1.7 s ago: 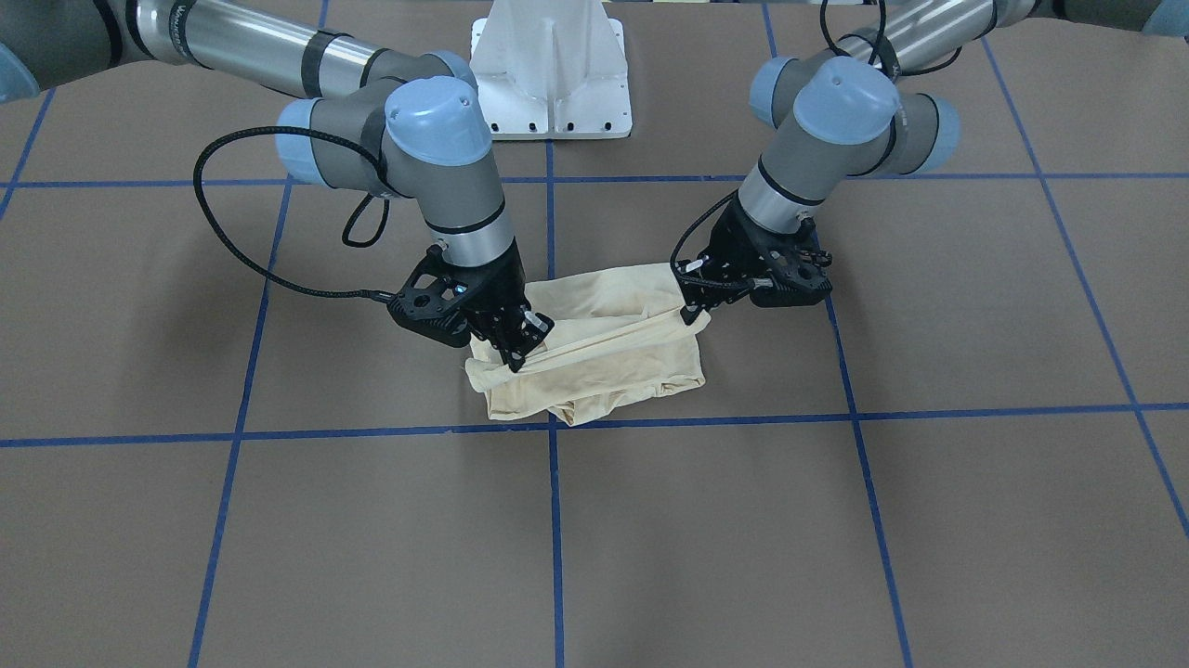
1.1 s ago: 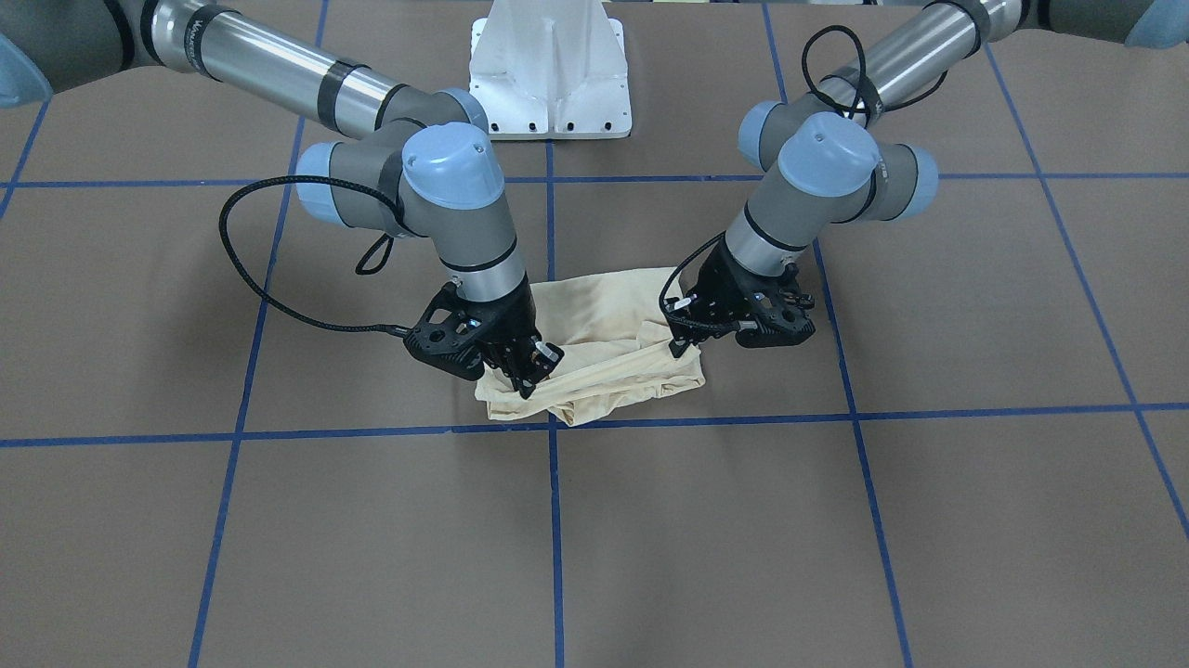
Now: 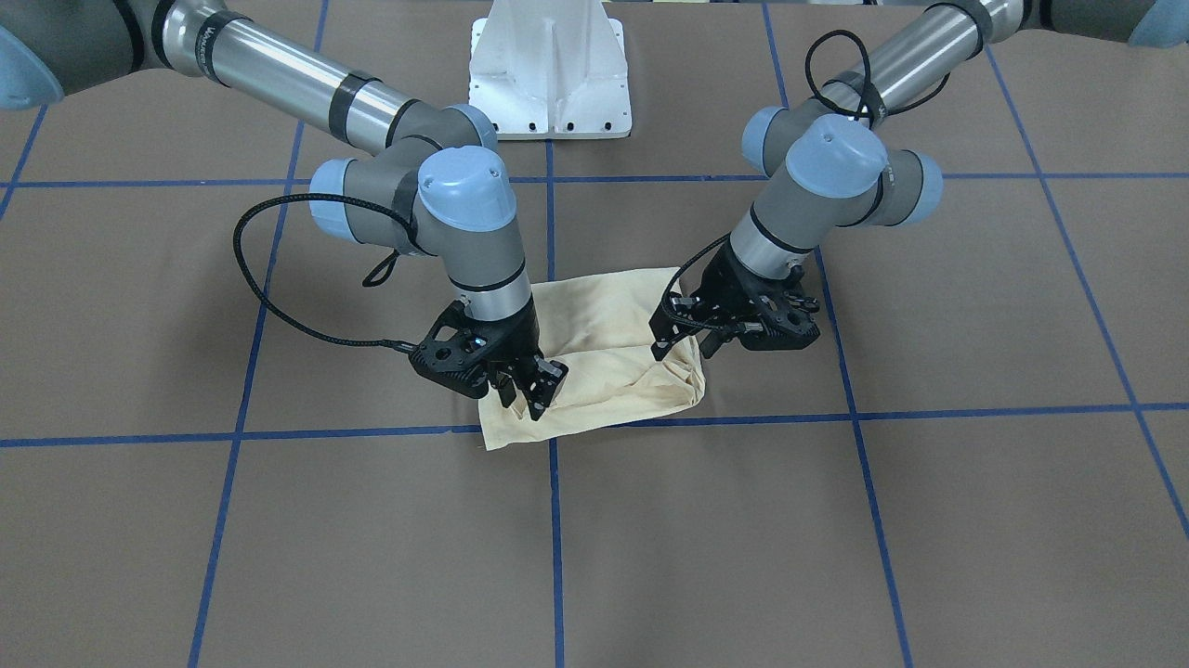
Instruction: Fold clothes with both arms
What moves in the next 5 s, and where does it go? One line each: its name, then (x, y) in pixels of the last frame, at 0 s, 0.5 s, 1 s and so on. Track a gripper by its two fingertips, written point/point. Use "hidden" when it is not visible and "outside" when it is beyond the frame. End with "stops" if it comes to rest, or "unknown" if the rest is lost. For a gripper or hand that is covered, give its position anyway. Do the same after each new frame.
robot's left gripper: (700, 355)/(658, 356) (745, 371)/(689, 375) (808, 384)/(751, 387) (882, 389)/(823, 389) (909, 391)/(849, 392) (911, 392)/(851, 392) (912, 392)/(852, 393) (915, 390)/(856, 391) (917, 390)/(857, 391) (929, 394)/(869, 396) (950, 401)/(889, 403)
robot's right gripper: (537, 416)/(511, 405) (553, 422)/(494, 399) (574, 402)/(510, 384) (600, 361)/(533, 357) (612, 323)/(549, 332) (612, 316)/(555, 328) (621, 343)/(564, 355) (621, 373)/(561, 384) (629, 392)/(568, 403) (632, 421)/(569, 432) (635, 433)/(565, 445)

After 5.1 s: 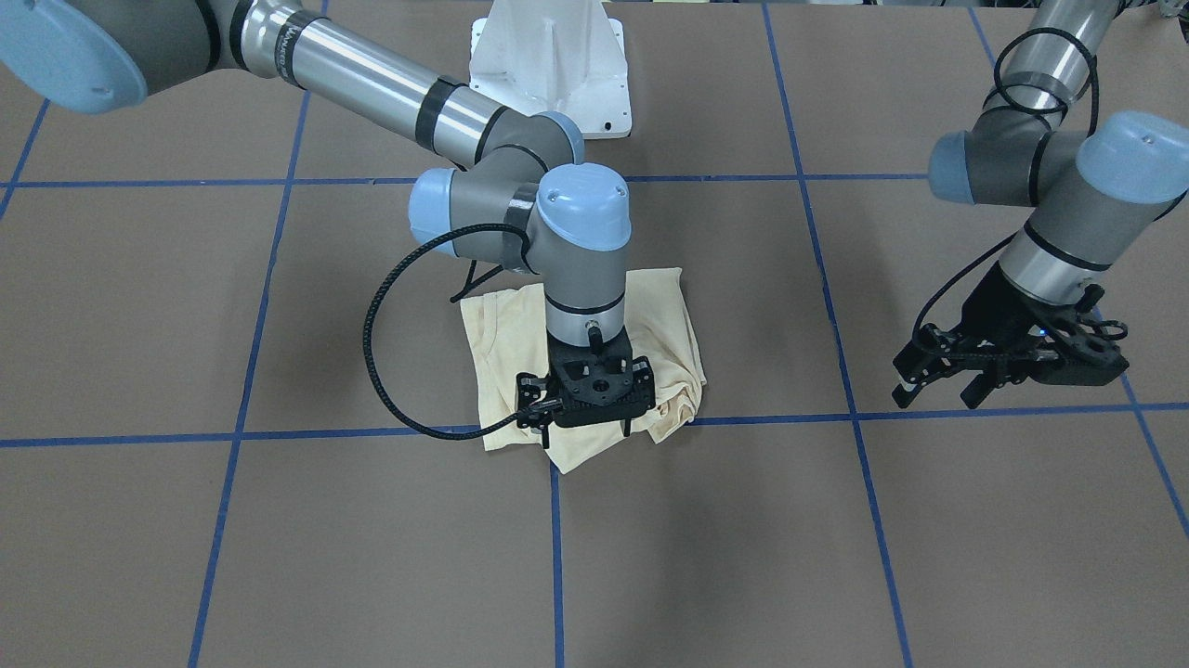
robot's left gripper: (962, 404)/(899, 403) (1056, 405)/(986, 395) outside/(1126, 397) outside outside outside outside outside stops
robot's right gripper: (621, 433)/(549, 445) (473, 446)/(390, 453) (218, 433)/(118, 450) (45, 376)/outside outside outside outside outside outside outside outside

